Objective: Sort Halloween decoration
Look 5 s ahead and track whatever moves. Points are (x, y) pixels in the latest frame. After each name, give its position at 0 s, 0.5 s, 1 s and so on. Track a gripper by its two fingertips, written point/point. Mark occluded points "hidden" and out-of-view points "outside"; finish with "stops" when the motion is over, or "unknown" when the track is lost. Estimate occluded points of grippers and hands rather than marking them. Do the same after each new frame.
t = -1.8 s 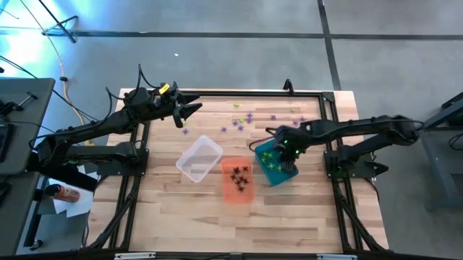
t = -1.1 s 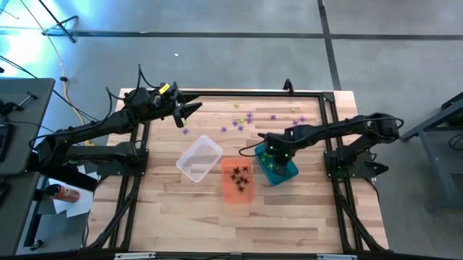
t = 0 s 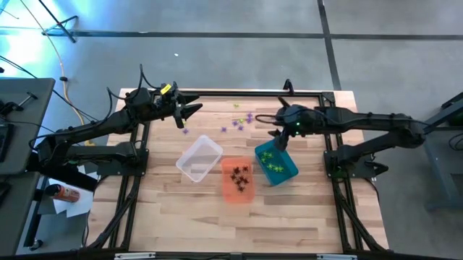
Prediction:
robot's left gripper: (199, 97)/(202, 104) (199, 97)/(202, 104) (200, 99)/(204, 104) (179, 119)/(188, 121) (179, 123)/(187, 124) (185, 124)/(185, 124) (186, 109)/(186, 109) (193, 108)/(196, 111) (186, 114)/(192, 119) (187, 122)/(194, 125) (188, 121)/(193, 123)
robot's right gripper: (269, 132)/(273, 124) (266, 123)/(272, 117) (266, 122)/(272, 116) (268, 117)/(274, 112) (268, 117)/(274, 112) (268, 115)/(275, 110) (264, 115)/(270, 110) stops

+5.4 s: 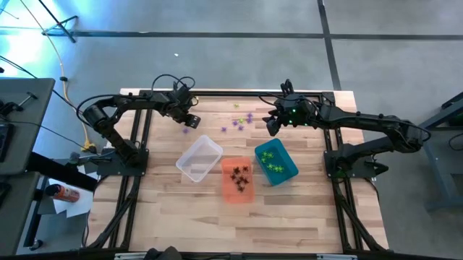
green toy spider: hidden hidden hidden (221, 108) (224, 105) (233, 110) (234, 108) (234, 108) (234, 108) (240, 108) (256, 109)
robot's left gripper: (187, 122)/(192, 124) (188, 123)/(188, 123) (196, 112)/(196, 112) (223, 111)/(223, 111) (222, 104)/(222, 104) (232, 111)/(232, 111) (232, 107)/(232, 107) (233, 108)/(233, 108) (233, 108)/(233, 108) (229, 98)/(229, 101) (210, 99)/(211, 104)
robot's right gripper: (263, 118)/(269, 113) (263, 118)/(269, 113) (260, 118)/(265, 112) (252, 113)/(256, 107) (250, 107)/(251, 101) (235, 116)/(235, 108) (232, 120)/(232, 111) (231, 116)/(232, 108) (232, 111)/(232, 109) (233, 110)/(233, 110) (259, 111)/(259, 111)

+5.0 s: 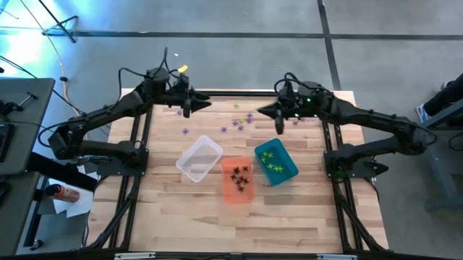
green toy spider: (256, 109) hidden hidden hidden hidden hidden hidden (273, 165) stops
robot's left gripper: (210, 99)/(211, 104) (212, 101)/(213, 107) (218, 116)/(218, 120) (217, 116)/(218, 122) (217, 119)/(218, 125) (217, 120)/(218, 125) (216, 115)/(217, 120) (216, 107)/(217, 113) stops
robot's right gripper: (259, 111)/(259, 111) (274, 143)/(274, 143) (276, 157)/(276, 157) (277, 163)/(277, 163) (272, 163)/(272, 163) (271, 165)/(272, 157) (276, 121)/(282, 111) (275, 118)/(282, 113) (287, 108)/(297, 110) (288, 106)/(294, 108) (291, 107)/(297, 108)

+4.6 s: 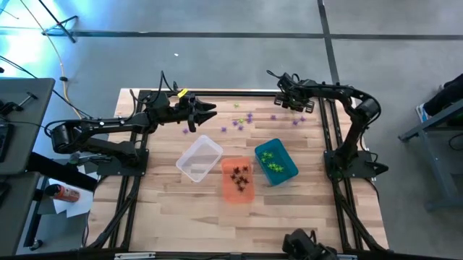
green toy spider: (293, 110) (293, 110) (292, 110) (288, 111) (284, 111) hidden hidden hidden (262, 95) (244, 123) (246, 127)
robot's right gripper: (288, 107)/(294, 109) (291, 107)/(297, 108) (291, 110)/(296, 111) (290, 105)/(290, 105) (287, 101)/(287, 101) (282, 112)/(290, 110) (281, 113)/(289, 111) (286, 108)/(286, 108) (265, 98)/(265, 98) (248, 109)/(248, 109) (246, 118)/(249, 116)

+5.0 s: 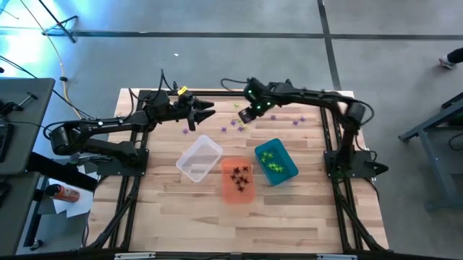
green toy spider: (246, 127) hidden hidden hidden hidden (259, 107) (266, 127) (276, 153) hidden hidden hidden
robot's left gripper: (214, 105)/(215, 111) (214, 106)/(216, 113) (214, 106)/(216, 113) (214, 106)/(216, 113) (215, 112)/(215, 118) (216, 110)/(215, 117) (217, 112)/(216, 120) stops
robot's right gripper: (246, 118)/(249, 116) (245, 131)/(248, 123) (244, 128)/(246, 120) (245, 126)/(245, 125) (251, 115)/(251, 115) (259, 106)/(259, 106) (262, 120)/(262, 120) (278, 156)/(278, 156) (274, 160)/(274, 160) (276, 160)/(276, 160) (272, 161)/(276, 156)

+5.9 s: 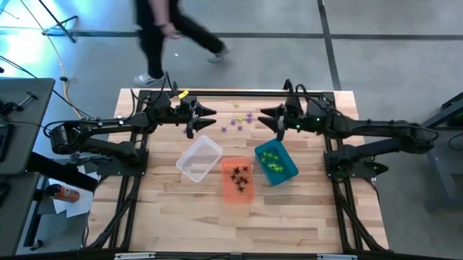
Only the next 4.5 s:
robot's left gripper: (217, 113)/(216, 121) (218, 113)/(219, 119) (228, 117)/(234, 119) (237, 117)/(244, 120) (234, 114)/(237, 116) (235, 116)/(235, 116) (238, 122)/(238, 122) (238, 115)/(238, 115) (210, 89)/(210, 89) (201, 92)/(201, 92)
robot's right gripper: (258, 118)/(261, 111) (253, 118)/(255, 111) (255, 111)/(258, 104) (255, 108)/(259, 103) (255, 109)/(259, 104) (257, 104)/(262, 100) (258, 103)/(262, 100) (258, 105)/(262, 104) (245, 110)/(245, 110) (239, 118)/(239, 118)

